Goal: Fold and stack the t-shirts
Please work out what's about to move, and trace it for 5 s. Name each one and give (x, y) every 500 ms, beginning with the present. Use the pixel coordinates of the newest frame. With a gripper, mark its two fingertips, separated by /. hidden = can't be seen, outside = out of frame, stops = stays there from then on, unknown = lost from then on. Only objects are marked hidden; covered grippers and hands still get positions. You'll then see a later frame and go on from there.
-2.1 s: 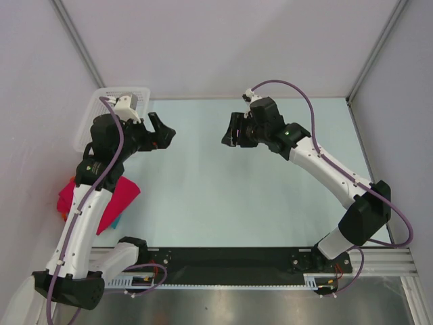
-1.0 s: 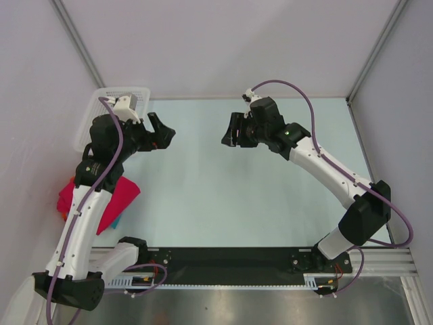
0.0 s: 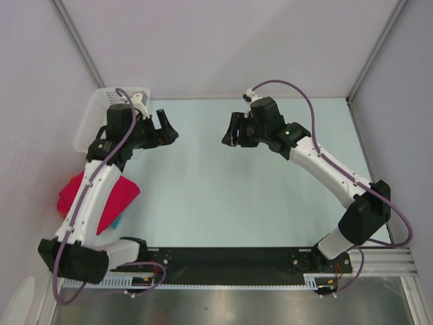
red t-shirt: (100, 196) (100, 196) (100, 196) (100, 196) (100, 196) (100, 196) (101, 196) (101, 196) (101, 191) (101, 163) (168, 164)
robot's left gripper: (155, 138)/(177, 134) (155, 160)/(174, 152) (133, 149)/(156, 141) (101, 175)/(119, 157) (111, 189)/(123, 169) (81, 193)/(92, 171) (68, 206)/(80, 185) (77, 220)/(87, 200) (92, 206)/(92, 205) (91, 156)/(91, 156) (181, 149)/(181, 149)
robot's right gripper: (223, 141)/(235, 141) (225, 141)/(236, 141) (224, 143)/(235, 143) (225, 145)/(235, 146) (227, 147)/(238, 148) (227, 147)/(238, 148) (229, 147)/(239, 148) (235, 144)/(245, 146) (238, 146)/(248, 147) (236, 149)/(244, 150) (235, 149)/(243, 151)

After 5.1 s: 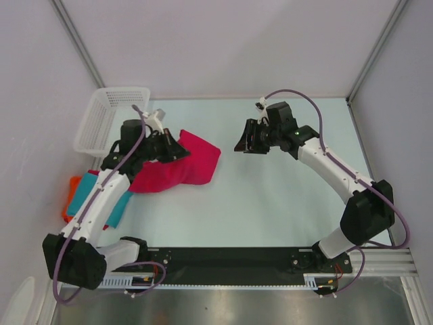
red t-shirt: (176, 165) (208, 180) (210, 188) (210, 187) (210, 187) (210, 187) (210, 187) (210, 187) (212, 182) (220, 166) (226, 153)
robot's left gripper: (189, 152)/(189, 152) (228, 168)/(228, 168) (220, 158)/(231, 161) (164, 145)/(178, 139) (161, 162)/(173, 153) (164, 167)/(175, 157) (172, 170)/(181, 160) (187, 167)/(189, 165) (189, 161)/(189, 161) (184, 119)/(184, 119) (197, 168)/(197, 167)
robot's right gripper: (236, 149)/(244, 150) (238, 148)/(246, 150) (239, 148)/(247, 149) (240, 151)/(248, 153) (236, 165)/(244, 167) (224, 156)/(231, 157) (223, 158)/(229, 159) (226, 160)/(226, 160) (232, 153)/(232, 153) (251, 103)/(251, 103) (252, 127)/(252, 127)

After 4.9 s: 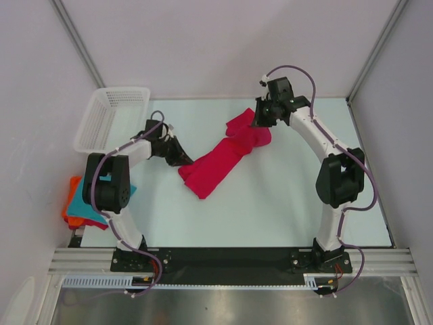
red t-shirt: (226, 153) (226, 153) (226, 153) (226, 153) (220, 139) (231, 116) (233, 137) (229, 136) (224, 135) (222, 137) (223, 140)
robot's left gripper: (193, 162)/(193, 162) (192, 171)/(197, 168) (185, 182)/(193, 177) (191, 182)/(191, 182) (187, 123)/(187, 123) (147, 102)/(147, 102) (143, 102)/(143, 102) (155, 122)/(155, 122) (148, 91)/(148, 91) (152, 124)/(161, 118) (173, 161)/(183, 156)
robot's right gripper: (252, 126)/(252, 126) (252, 125)/(252, 125) (250, 126)/(250, 126) (248, 127)/(248, 127) (256, 111)/(256, 111) (298, 72)/(298, 72) (299, 82)/(299, 82) (268, 120)/(268, 120) (269, 90)/(269, 90) (268, 123)/(278, 123) (270, 140)/(279, 140)

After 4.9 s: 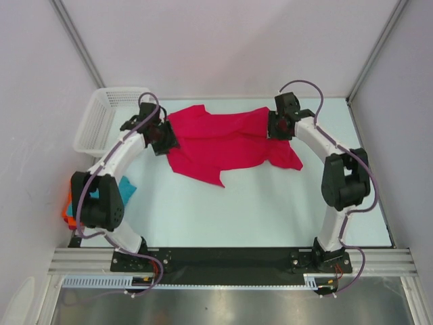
robot's left gripper: (169, 152)/(179, 147) (182, 176)/(193, 173) (191, 180)/(200, 177) (199, 175)/(206, 172) (201, 175)/(201, 175) (192, 146)/(192, 146) (178, 152)/(178, 152) (163, 152)/(163, 152) (164, 156)/(164, 156) stops
robot's right gripper: (269, 138)/(279, 138) (271, 152)/(281, 152) (273, 153)/(282, 154) (274, 158)/(284, 158) (274, 159)/(285, 160) (279, 161)/(290, 162) (280, 164)/(291, 165) (281, 168)/(292, 168) (269, 171)/(280, 171) (268, 173)/(274, 173) (266, 177)/(266, 177)

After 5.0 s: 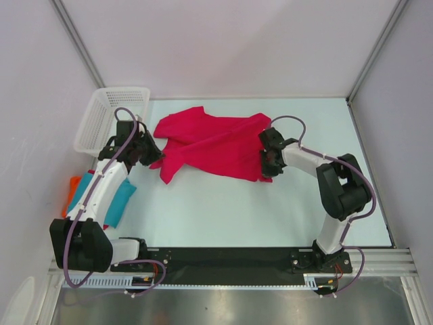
red t-shirt: (217, 144) (206, 134) (202, 137) (201, 138) (201, 138) (201, 139) (201, 138) (203, 137) (208, 135) (222, 139) (224, 132)
robot's left gripper: (164, 156)/(164, 156) (156, 102)/(156, 102) (159, 118)/(159, 118) (160, 124)/(160, 124) (159, 128)/(159, 128) (159, 128)/(159, 128) (159, 128)/(159, 128) (154, 131)/(154, 131) (151, 127)/(151, 127) (141, 126)/(141, 126) (154, 101)/(154, 101)
robot's right gripper: (266, 177)/(266, 177) (272, 108)/(272, 108) (261, 149)/(263, 149) (223, 167)/(228, 167) (214, 170)/(222, 170) (215, 176)/(222, 176) (215, 177)/(218, 177) (220, 175)/(220, 175) (265, 116)/(265, 116) (301, 102)/(301, 102) (295, 93)/(295, 93)

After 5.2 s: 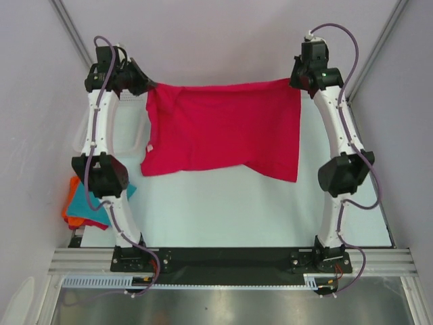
red t-shirt: (223, 127) (221, 117) (213, 130) (213, 142) (216, 155) (223, 171) stops
robot's left gripper: (156, 85)/(156, 85) (150, 61)/(150, 61) (153, 108)/(153, 108) (158, 134)/(158, 134) (163, 161)/(164, 160) (152, 164)/(167, 152) (156, 156)/(169, 141) (155, 149)/(168, 136) (154, 149)/(167, 136) (151, 147)/(164, 134) (150, 150)/(163, 137)
robot's right gripper: (296, 82)/(296, 82) (315, 68)/(315, 68) (311, 119)/(311, 119) (312, 134)/(312, 134) (305, 164)/(305, 164) (302, 165)/(305, 166) (283, 156)/(287, 157) (266, 140)/(271, 141) (270, 140)/(270, 140) (277, 131)/(277, 131) (278, 133)/(282, 134)

